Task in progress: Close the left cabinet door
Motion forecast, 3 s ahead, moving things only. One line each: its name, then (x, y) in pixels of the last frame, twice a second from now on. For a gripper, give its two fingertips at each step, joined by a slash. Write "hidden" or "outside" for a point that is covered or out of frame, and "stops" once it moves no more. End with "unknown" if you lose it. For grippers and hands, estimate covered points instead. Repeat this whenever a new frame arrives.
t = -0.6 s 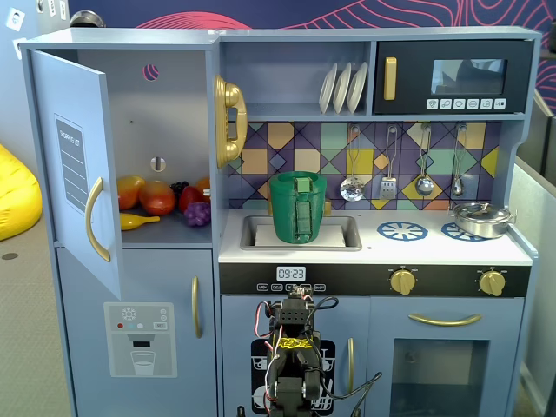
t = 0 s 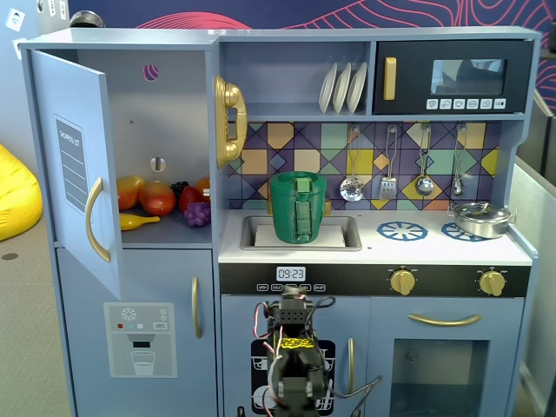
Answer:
blue cabinet door with shopping list: (76, 168) (76, 168) (76, 168) (78, 167) (113, 154) (118, 151) (122, 149)
black robot gripper: (292, 325)/(292, 334) (176, 333)/(175, 344) (60, 341)/(58, 354) (37, 292)/(33, 303) (115, 244)/(108, 254) (188, 268)/(184, 277) (261, 291)/(260, 300)

